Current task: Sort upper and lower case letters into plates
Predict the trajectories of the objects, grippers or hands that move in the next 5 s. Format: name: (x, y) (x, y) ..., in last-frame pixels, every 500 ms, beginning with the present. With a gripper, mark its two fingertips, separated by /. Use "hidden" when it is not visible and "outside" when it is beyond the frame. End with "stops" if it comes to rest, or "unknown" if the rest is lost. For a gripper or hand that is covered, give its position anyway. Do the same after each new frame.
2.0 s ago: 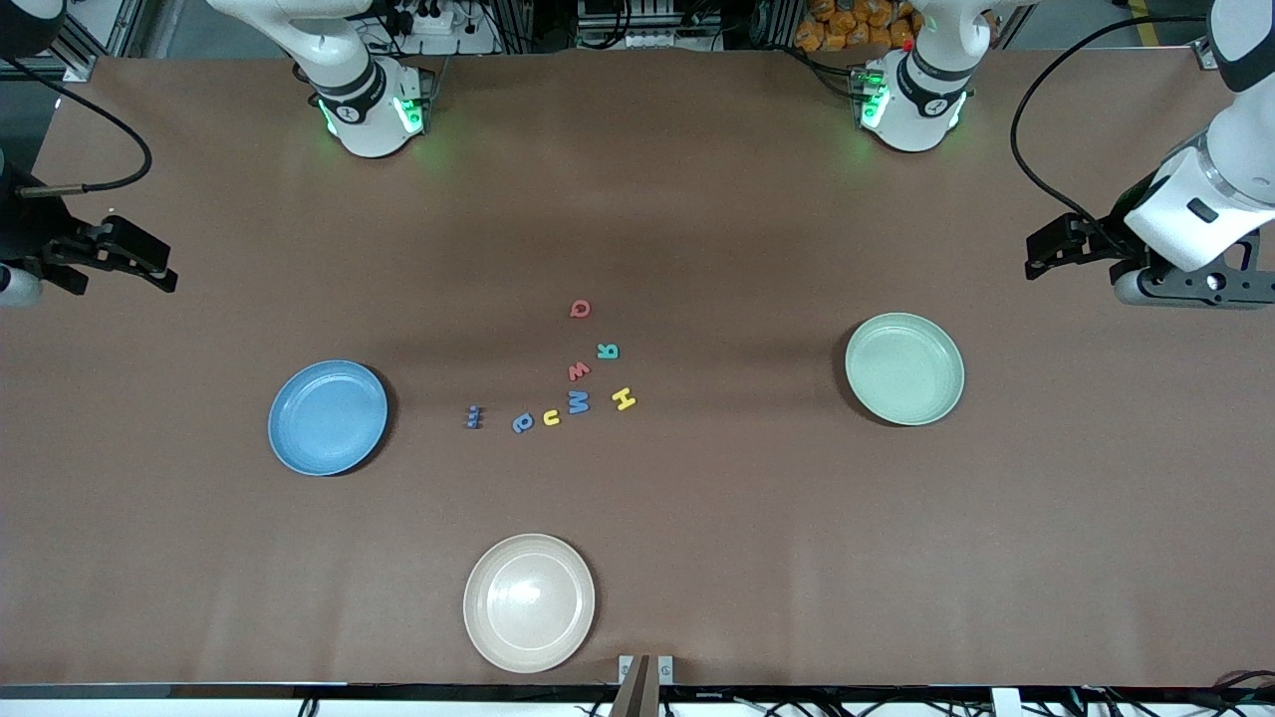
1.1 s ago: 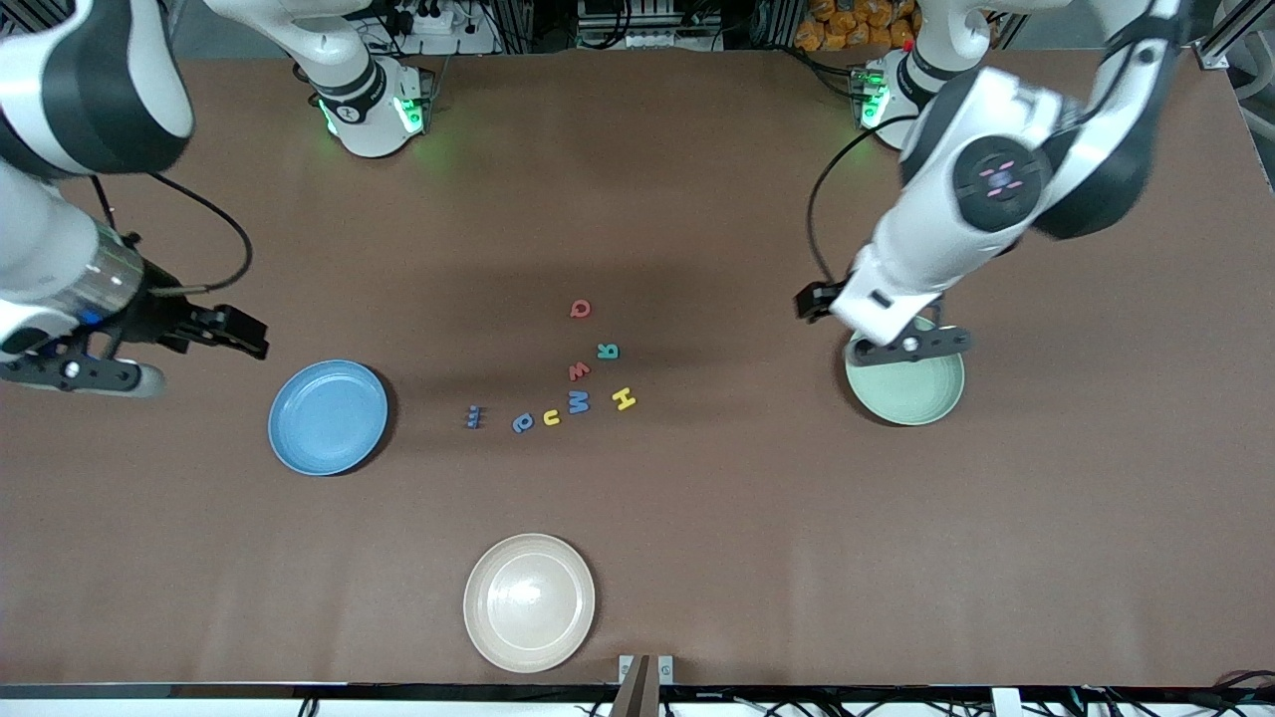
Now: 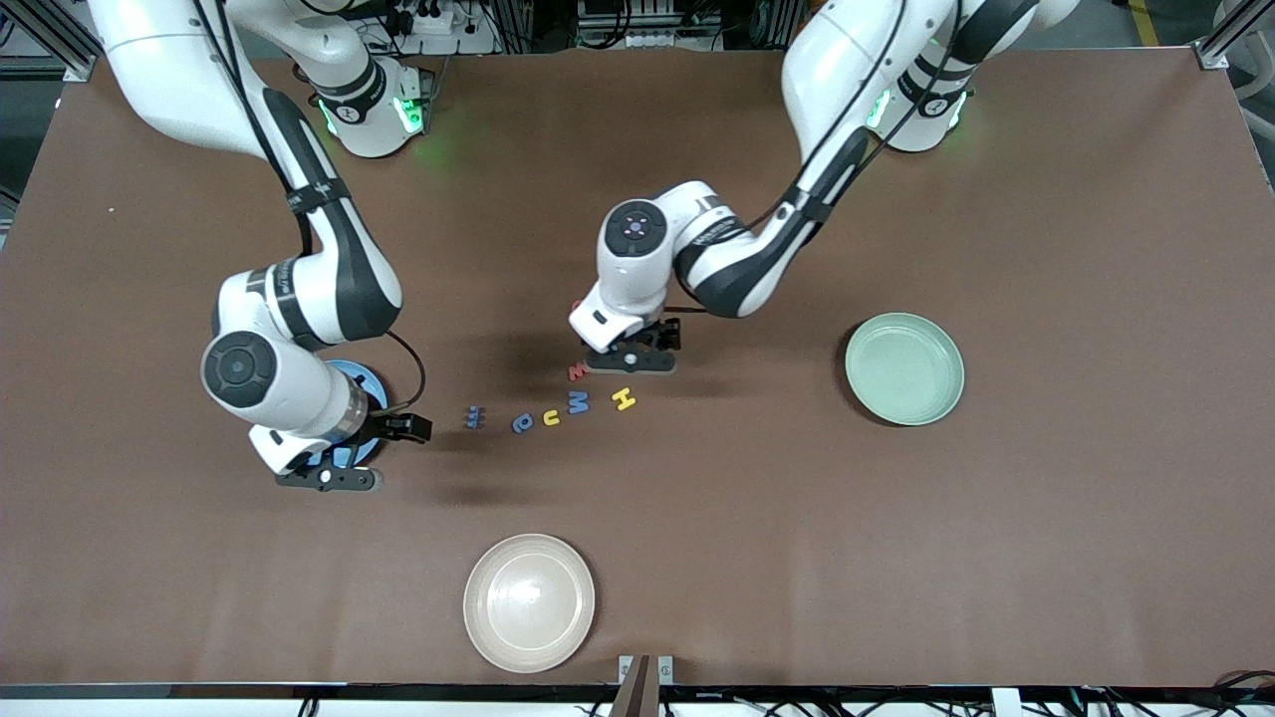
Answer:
robot's left gripper: (601, 350)/(655, 352) (587, 352)/(637, 356) (592, 357)/(639, 356) (590, 355)/(626, 353) (597, 355)/(617, 354) (642, 380)/(662, 377) (766, 401)/(789, 400) (894, 390)/(917, 391) (865, 365)/(892, 368) (830, 365)/(884, 365) (741, 376)/(795, 374)
robot's right gripper: (364, 434)/(421, 437) (383, 447)/(437, 453) (424, 428)/(476, 438) (426, 425)/(478, 436) (420, 431)/(472, 443) (399, 437)/(451, 456) (389, 440)/(440, 467) (434, 414)/(489, 432) (474, 378)/(524, 393) (446, 390)/(495, 402) (455, 396)/(502, 407)

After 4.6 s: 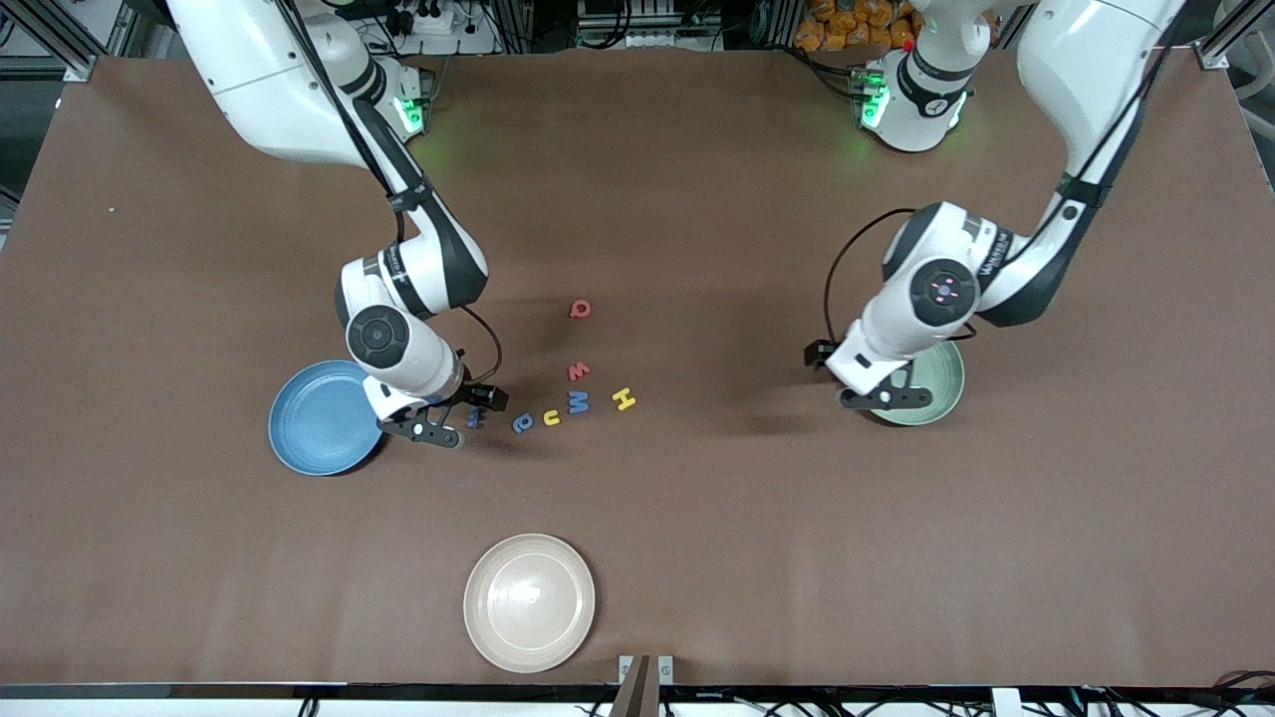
dark blue lowercase m: (474, 416) hidden hidden hidden hidden hidden hidden hidden hidden (325, 418) (325, 418)
robot's left gripper: (820, 366)/(874, 365) (734, 379)/(789, 377) (677, 401)/(731, 417) (644, 400)/(690, 431) (611, 373)/(649, 406) (611, 383)/(643, 413) (613, 388)/(635, 409) (615, 395)/(628, 406) (677, 412)/(692, 422) (806, 409)/(825, 417) (894, 373)/(912, 380)
robot's right gripper: (446, 392)/(495, 404) (454, 396)/(502, 408) (448, 405)/(495, 417) (468, 413)/(488, 418) (469, 421)/(474, 423) (354, 425)/(360, 426) (307, 416)/(332, 421) (349, 420)/(397, 437) (416, 416)/(455, 447) (494, 409)/(528, 445) (500, 408)/(532, 445)

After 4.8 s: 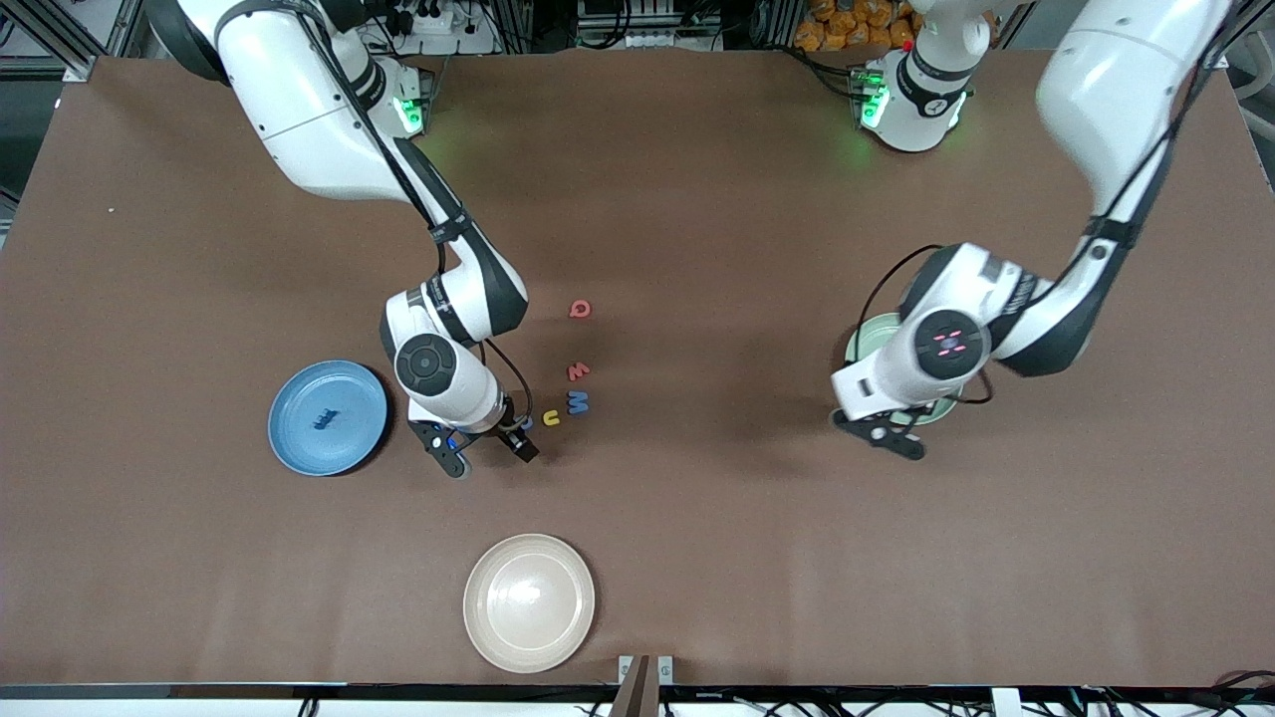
robot's left gripper: (861, 395)/(880, 403) (899, 358)/(921, 367) (827, 354)/(881, 369) (738, 358)/(793, 370) (672, 357)/(727, 360) (606, 327)/(659, 325) (551, 313)/(602, 313) (557, 326)/(602, 325) (565, 317)/(598, 314) (570, 310)/(592, 307) (590, 328)/(609, 325)
robot's right gripper: (496, 411)/(528, 447) (507, 404)/(540, 441) (513, 410)/(537, 436) (527, 420)/(537, 431) (455, 430)/(467, 439) (351, 430)/(364, 437) (328, 422)/(358, 436) (321, 416)/(369, 437) stops

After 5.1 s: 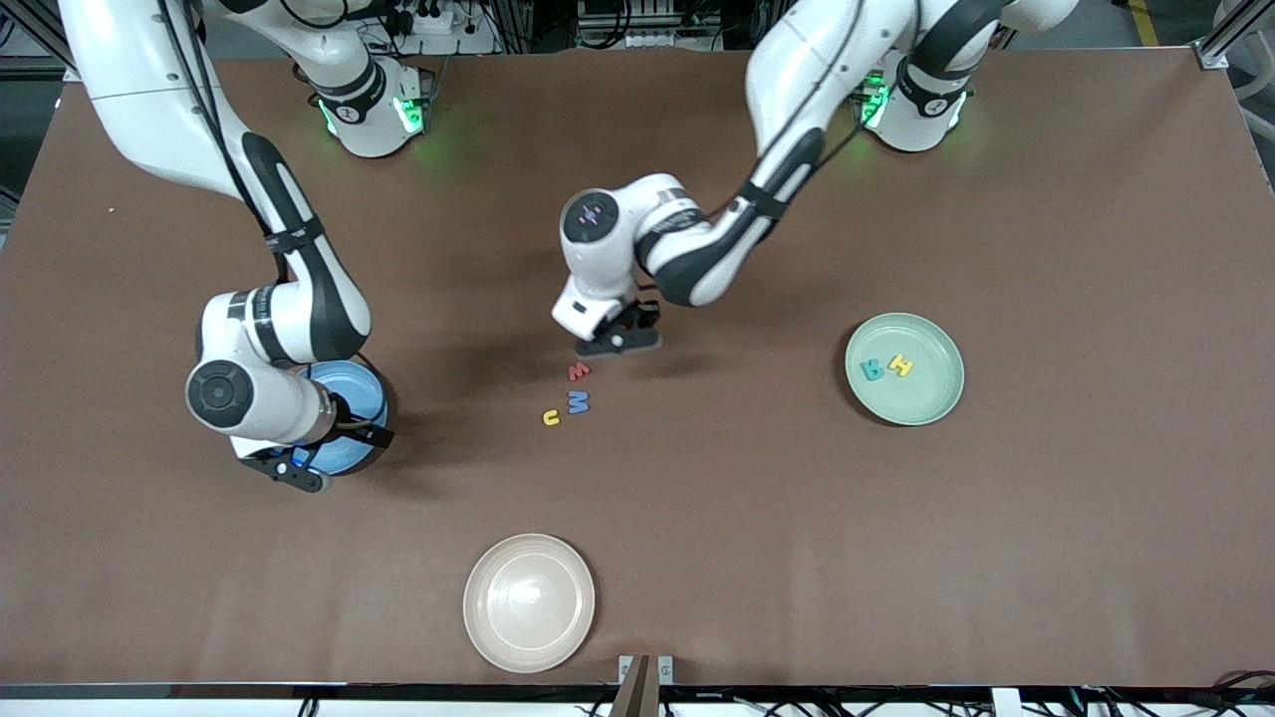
red lowercase w: (578, 370) (578, 370) hidden hidden hidden hidden hidden hidden hidden (325, 432) (323, 436)
robot's left gripper: (611, 339)/(630, 336) (786, 366)/(810, 367) (951, 372)/(974, 376) (926, 357)/(948, 361) (880, 361)/(935, 366) (791, 380)/(847, 375) (756, 401)/(812, 398) (706, 420)/(763, 412) (636, 423)/(694, 424) (579, 421)/(632, 434) (552, 384)/(598, 403)
robot's right gripper: (336, 415)/(384, 435) (459, 403)/(513, 406) (560, 354)/(608, 336) (548, 379)/(591, 352) (555, 382)/(597, 356) (558, 381)/(593, 361) (567, 378)/(585, 367) (516, 411)/(537, 403) (368, 431)/(391, 429) (298, 424)/(324, 422) (280, 421)/(333, 417)

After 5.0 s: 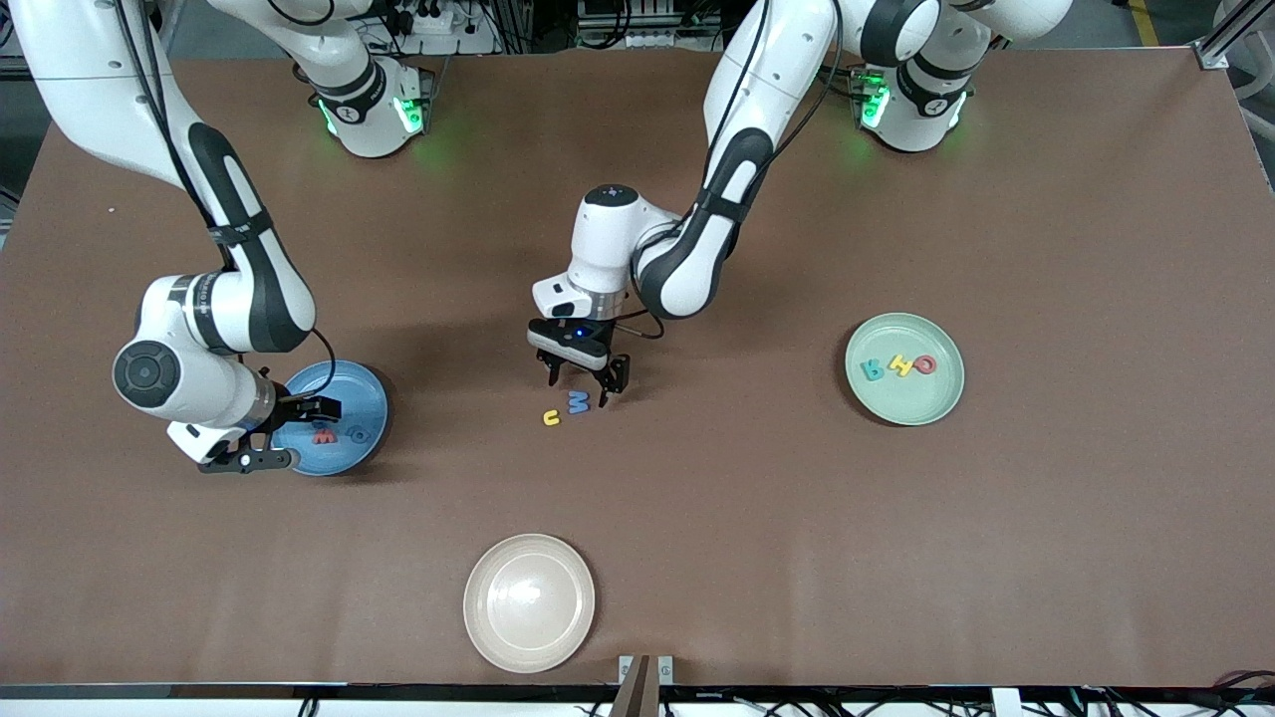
blue capital M: (578, 402) (578, 402) (586, 410) (634, 431) hidden hidden hidden hidden (912, 347) stops
robot's left gripper: (553, 384)/(599, 404) (564, 401)/(599, 416) (571, 410)/(591, 418) (596, 431)/(617, 437) (722, 442)/(744, 450) (885, 378)/(909, 385) (902, 340)/(924, 344) (889, 341)/(931, 348) (956, 368)/(1020, 374) (1019, 390)/(1095, 391) (1051, 362)/(1129, 360)
robot's right gripper: (280, 421)/(333, 417) (280, 418)/(334, 414) (280, 418)/(334, 414) (294, 421)/(348, 414) (410, 428)/(462, 408) (496, 424)/(544, 401) (538, 421)/(584, 399) (528, 428)/(575, 408) stops

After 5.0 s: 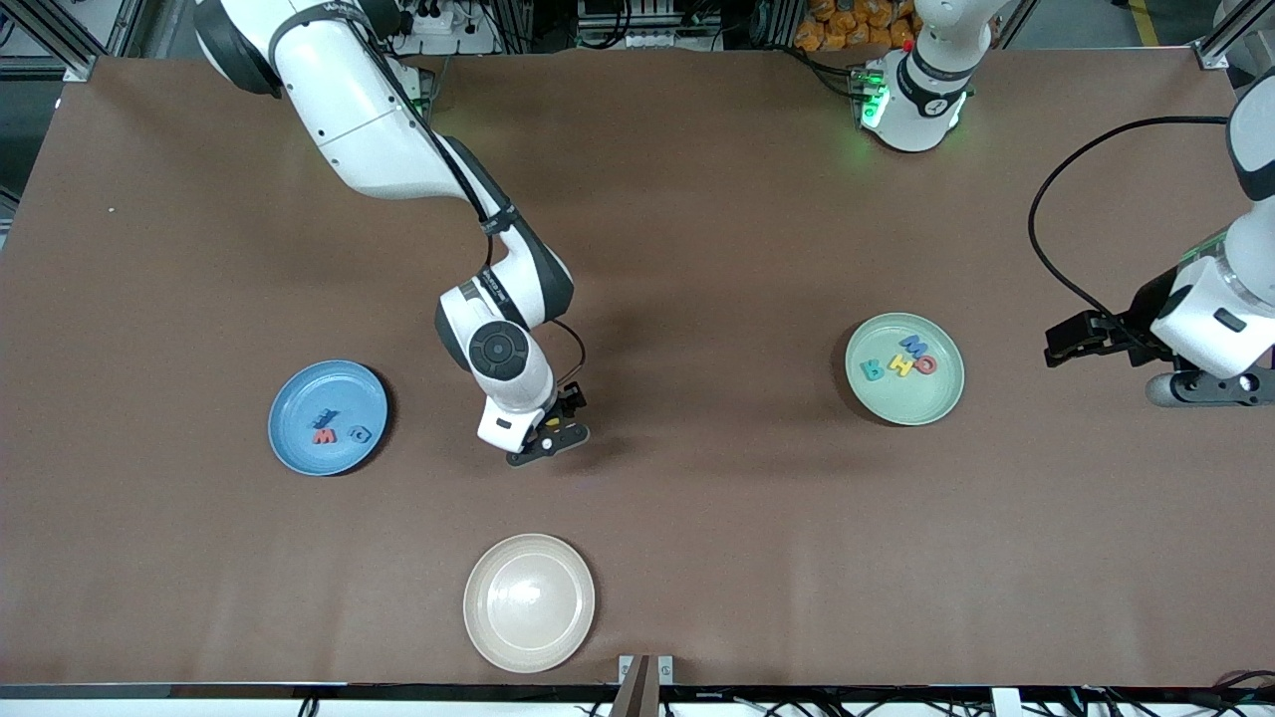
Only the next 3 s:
yellow lowercase u: (552, 422) (549, 425) (481, 447) (400, 451) (369, 422) stops
robot's left gripper: (1052, 362)/(1129, 360) (1059, 361)/(1140, 356) (1052, 331)/(1134, 324) stops
robot's right gripper: (526, 429)/(569, 412) (541, 420)/(555, 415) (484, 449)/(499, 444) (360, 445)/(375, 439) (335, 416)/(360, 407) (290, 402)/(345, 382) (229, 353)/(293, 335)

